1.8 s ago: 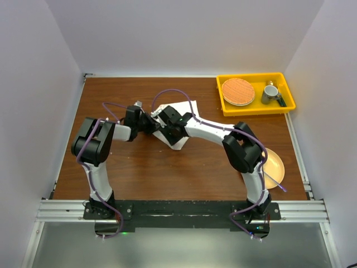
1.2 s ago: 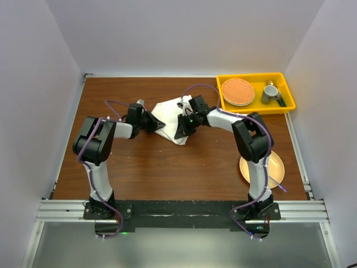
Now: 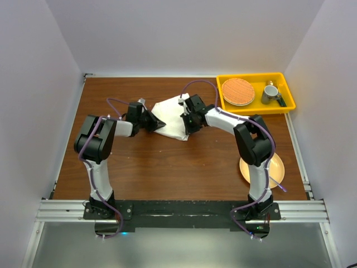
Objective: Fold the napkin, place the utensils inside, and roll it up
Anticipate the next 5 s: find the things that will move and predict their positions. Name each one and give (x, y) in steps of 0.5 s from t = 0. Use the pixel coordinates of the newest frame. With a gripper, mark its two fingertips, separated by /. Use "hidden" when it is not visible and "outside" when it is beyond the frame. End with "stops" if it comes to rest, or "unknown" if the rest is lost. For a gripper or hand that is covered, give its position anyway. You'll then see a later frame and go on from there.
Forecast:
white cloth napkin: (175, 117) (175, 117) (175, 117) (176, 118) (174, 119) (168, 125) (165, 130) (164, 133) (163, 135) stops
robot's left gripper: (164, 125)/(164, 125) (165, 125)/(165, 125) (165, 125)/(165, 125) (165, 125)/(165, 125) (160, 125)/(161, 125) (139, 125)/(150, 118) (141, 141)/(149, 133) (149, 136)/(149, 136) (147, 140)/(147, 140) stops
robot's right gripper: (188, 133)/(188, 133) (177, 128)/(186, 121) (168, 133)/(171, 129) (167, 138)/(173, 131) (166, 136)/(167, 134) (156, 143)/(157, 143) (155, 145)/(156, 145) (155, 146)/(156, 146) (157, 147)/(166, 142) (145, 154)/(155, 144) (151, 156)/(157, 147)

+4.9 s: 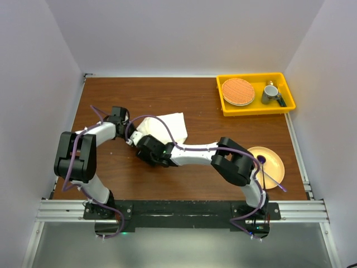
white cloth napkin: (162, 135) (159, 132) (156, 129) stops
robot's left gripper: (146, 142)/(146, 142) (144, 141)/(144, 141) (135, 138)/(141, 133) (139, 130)/(142, 128) (144, 129)/(145, 128) (142, 132)/(142, 132) stops
robot's right gripper: (150, 157)/(157, 147) (154, 150)/(155, 148) (151, 145)/(152, 144) (152, 145)/(152, 145) (151, 145)/(152, 145) (152, 143)/(156, 143) (162, 127)/(164, 126) (175, 136)/(176, 136) (169, 128)/(177, 125) (152, 146)/(163, 136) (147, 150)/(155, 138)

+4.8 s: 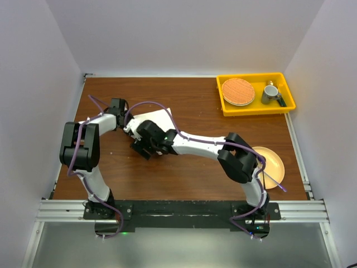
white cloth napkin: (156, 130) (156, 130) (154, 127) (156, 126) (159, 125) stops
robot's left gripper: (142, 132)/(142, 132) (142, 132)/(142, 132) (134, 122)/(139, 119) (141, 121)/(144, 118) (146, 123)/(147, 122) (146, 123)/(147, 123) (147, 123)/(148, 122) (148, 122)/(149, 121) stops
robot's right gripper: (144, 151)/(152, 138) (150, 147)/(154, 142) (152, 141)/(153, 141) (153, 140)/(153, 140) (153, 139)/(154, 140) (153, 135)/(158, 137) (157, 134)/(166, 130) (170, 138)/(172, 137) (152, 134)/(161, 124) (151, 138)/(158, 127) (155, 135)/(158, 131)

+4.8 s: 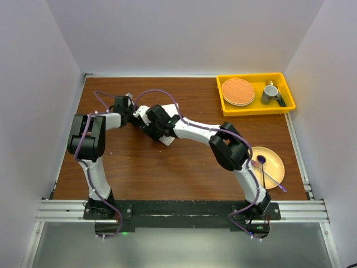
white cloth napkin: (160, 123) (161, 124) (165, 127) (167, 127) (168, 127) (169, 128) (168, 130) (170, 131) (173, 133) (172, 135) (171, 136)
robot's left gripper: (151, 121)/(151, 121) (148, 123)/(150, 121) (144, 114)/(148, 111) (152, 120)/(155, 118) (153, 122)/(154, 121) (156, 125)/(156, 125) (155, 128)/(155, 128) (150, 126)/(153, 123) (151, 121)/(154, 118) (144, 125)/(151, 119) (143, 137)/(151, 129)
robot's right gripper: (153, 136)/(159, 127) (154, 135)/(155, 134) (158, 136)/(159, 137) (158, 138)/(158, 139) (158, 137)/(163, 137) (155, 139)/(167, 129) (155, 139)/(164, 129) (158, 139)/(159, 138) (164, 136)/(165, 136) (162, 139)/(162, 140) (160, 141)/(161, 141)

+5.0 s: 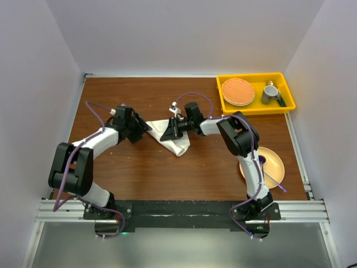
white cloth napkin: (171, 136) (168, 138) (164, 142) (160, 149) (158, 150) (159, 149) (159, 148) (159, 148) (159, 148) (158, 149) (156, 150)
robot's left gripper: (142, 136)/(151, 129) (147, 139)/(153, 132) (146, 142)/(146, 142) (143, 150)/(143, 150) (141, 150)/(142, 150) (134, 147)/(146, 137) (139, 151)/(149, 143) (137, 152)/(147, 143) (143, 145)/(143, 145) (143, 148)/(144, 148) (141, 149)/(142, 148)
robot's right gripper: (161, 141)/(162, 141) (157, 143)/(158, 143) (152, 149)/(155, 148) (147, 165)/(158, 153) (152, 156)/(154, 155) (153, 155)/(154, 154) (151, 156)/(151, 156) (151, 155)/(151, 155) (151, 154)/(153, 154) (144, 162)/(157, 149) (150, 157)/(155, 152)

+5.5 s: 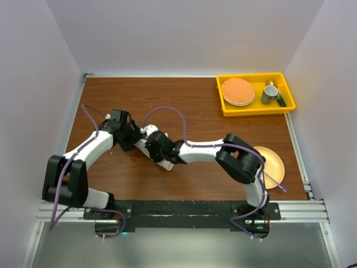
white cloth napkin: (156, 151) (157, 148) (157, 147) (153, 147) (150, 147) (146, 149) (145, 152) stops
robot's left gripper: (135, 147)/(146, 138) (142, 140)/(149, 135) (147, 137)/(147, 137) (145, 138)/(145, 138) (144, 138)/(144, 138) (129, 140)/(138, 134) (124, 149)/(136, 139) (121, 149)/(133, 138) (112, 152)/(124, 140) (124, 158)/(135, 145) (125, 157)/(135, 144)
robot's right gripper: (152, 156)/(153, 155) (152, 150)/(153, 150) (153, 151)/(154, 151) (150, 151)/(161, 145) (149, 155)/(158, 142) (146, 151)/(149, 147) (144, 155)/(149, 152) (142, 159)/(153, 149) (142, 158)/(152, 144) (146, 160)/(155, 147) (146, 160)/(154, 148)

